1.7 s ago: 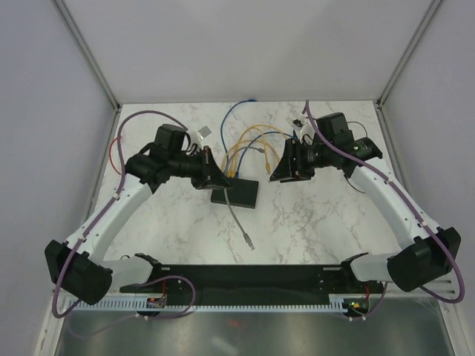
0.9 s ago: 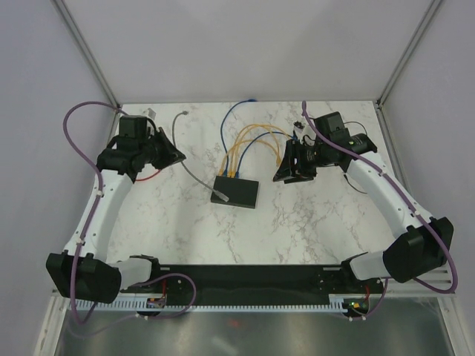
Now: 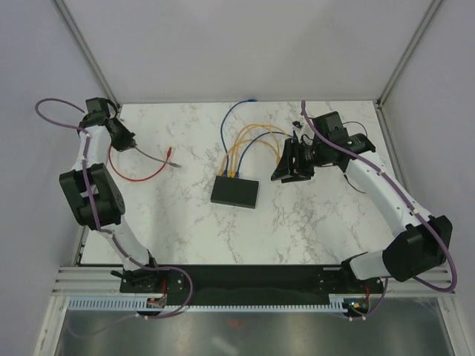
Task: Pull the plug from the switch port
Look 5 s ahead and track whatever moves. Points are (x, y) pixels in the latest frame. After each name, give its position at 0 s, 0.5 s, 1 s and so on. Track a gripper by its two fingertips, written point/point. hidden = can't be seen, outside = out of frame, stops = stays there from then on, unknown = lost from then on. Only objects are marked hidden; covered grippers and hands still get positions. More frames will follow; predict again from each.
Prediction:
grey ethernet cable: (139, 147) (140, 156) (141, 160) stops
blue ethernet cable: (270, 141) (270, 141) (270, 141) (270, 141) (270, 141) (270, 140) (269, 138) (269, 135) (266, 141) (259, 160) (255, 174)
robot's left gripper: (135, 145)/(135, 145) (134, 167)/(143, 159) (201, 162)/(205, 161) (223, 189)/(226, 188) (224, 194)/(227, 193) (225, 195)/(229, 193) (227, 198)/(231, 196) (228, 199)/(231, 197) (223, 196)/(234, 192) (235, 178)/(246, 174) (245, 186)/(255, 180)
robot's right gripper: (272, 178)/(281, 180) (264, 177)/(273, 179) (249, 163)/(254, 165) (239, 176)/(243, 177) (236, 176)/(241, 178) (237, 179)/(237, 179) (237, 178)/(237, 178) (239, 168)/(239, 168) (242, 171)/(242, 171) (263, 215)/(263, 215) (263, 228)/(263, 228)

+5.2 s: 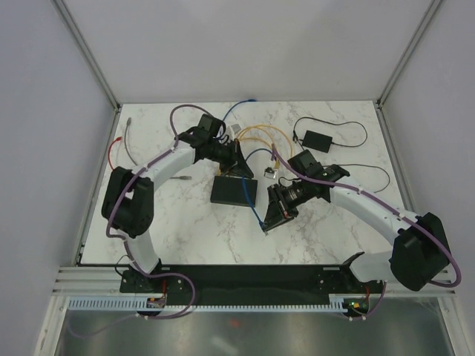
blue ethernet cable: (254, 178) (230, 157) (189, 152) (146, 147) (139, 147) (140, 150) (139, 154) stops
robot's left gripper: (252, 175)/(252, 175) (227, 149)/(227, 149) (165, 137)/(165, 137) (140, 138)/(140, 138) (134, 138)/(135, 138) (126, 151)/(135, 143) (135, 147)/(151, 136) (218, 185)/(223, 183) (223, 191)/(227, 189) (225, 196)/(228, 194) (226, 196)/(229, 194)
robot's right gripper: (262, 229)/(264, 229) (264, 199)/(273, 200) (270, 193)/(279, 196) (271, 195)/(280, 198) (271, 195)/(280, 197) (270, 194)/(279, 196) (255, 172)/(263, 175) (239, 166)/(244, 168) (234, 176)/(239, 177) (230, 177)/(234, 179) (231, 177)/(233, 178)

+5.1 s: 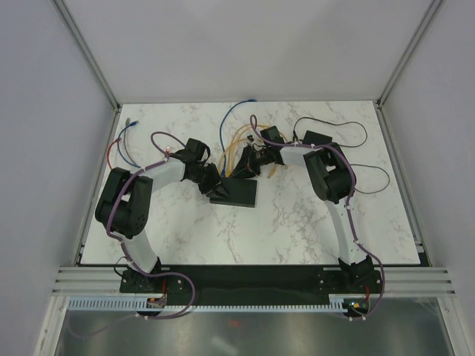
yellow ethernet cable: (260, 139) (260, 138) (261, 135) (263, 128) (265, 150) (259, 165) (244, 159) (207, 135) (157, 125) (142, 138) (143, 148)
robot's left gripper: (226, 197)/(229, 195) (226, 197)/(229, 195) (226, 197)/(229, 195) (224, 198)/(229, 195) (222, 179)/(237, 174) (239, 180)/(252, 174) (256, 174)/(256, 174) (200, 127)/(200, 127) (149, 118)/(149, 118) (130, 132)/(130, 132) (135, 159)/(137, 155)
robot's right gripper: (231, 177)/(233, 179) (231, 179)/(231, 179) (233, 174)/(233, 174) (236, 163)/(236, 163) (251, 192)/(251, 192) (262, 216)/(262, 216) (261, 218)/(262, 219) (252, 192)/(257, 192) (254, 187)/(260, 189) stops

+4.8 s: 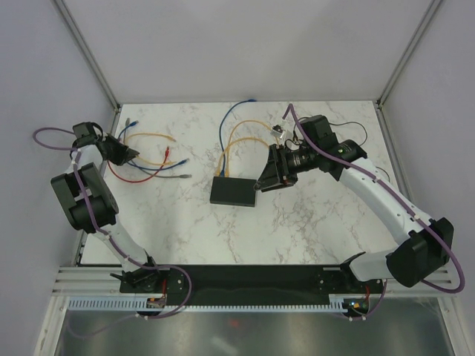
robot's left gripper: (137, 154)/(137, 154) (133, 167)/(139, 157) (160, 164)/(168, 155) (210, 188)/(217, 183) (216, 192)/(222, 187) (218, 193)/(224, 188) (219, 194)/(224, 189) (220, 195)/(225, 189) (220, 195)/(225, 189) (217, 191)/(224, 185) (214, 194)/(221, 189)
robot's right gripper: (255, 187)/(261, 189) (254, 188)/(260, 190) (248, 185)/(256, 187) (234, 170)/(240, 172) (231, 175)/(236, 176) (227, 175)/(232, 177) (226, 177)/(228, 178) (226, 176)/(226, 176) (231, 169)/(231, 169) (232, 152)/(234, 153) (228, 128)/(238, 133)

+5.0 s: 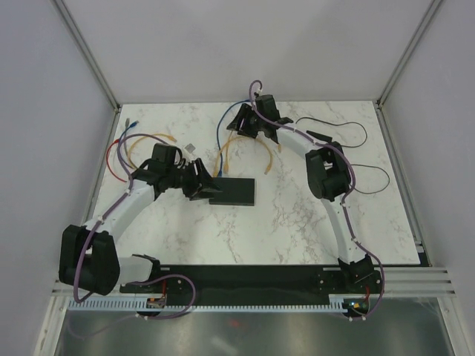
yellow ethernet cable: (250, 132) (251, 133) (251, 133) (257, 145) (268, 183) (274, 199) (275, 201) (254, 183) (169, 134) (155, 135) (147, 149)
robot's left gripper: (214, 194)/(221, 189) (209, 202)/(218, 197) (207, 205)/(216, 200) (212, 182)/(223, 175) (224, 169)/(231, 161) (252, 180)/(257, 172) (261, 183)/(265, 178) (246, 161)/(246, 161) (164, 124)/(164, 124) (148, 119)/(148, 119) (132, 145)/(133, 143)
robot's right gripper: (228, 128)/(238, 133) (231, 127)/(238, 130) (233, 131)/(233, 131) (236, 130)/(236, 131) (248, 184)/(248, 184) (252, 200)/(252, 200) (254, 203)/(254, 203) (254, 202)/(256, 200) (260, 199)/(266, 197) stops

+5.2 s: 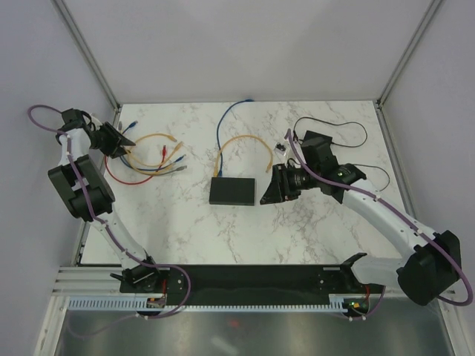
robot's left gripper: (129, 151)/(134, 145) (126, 161)/(134, 149) (135, 162)/(145, 149) (190, 166)/(196, 161) (210, 187)/(216, 184) (213, 194)/(219, 190) stops
robot's right gripper: (260, 202)/(266, 201) (256, 198)/(261, 198) (253, 197)/(258, 197) (248, 189)/(252, 189) (224, 166)/(228, 168) (223, 175)/(228, 177) (221, 176)/(224, 178) (219, 175)/(221, 177) (220, 176)/(221, 177) (219, 172)/(220, 172) (226, 164)/(226, 164)

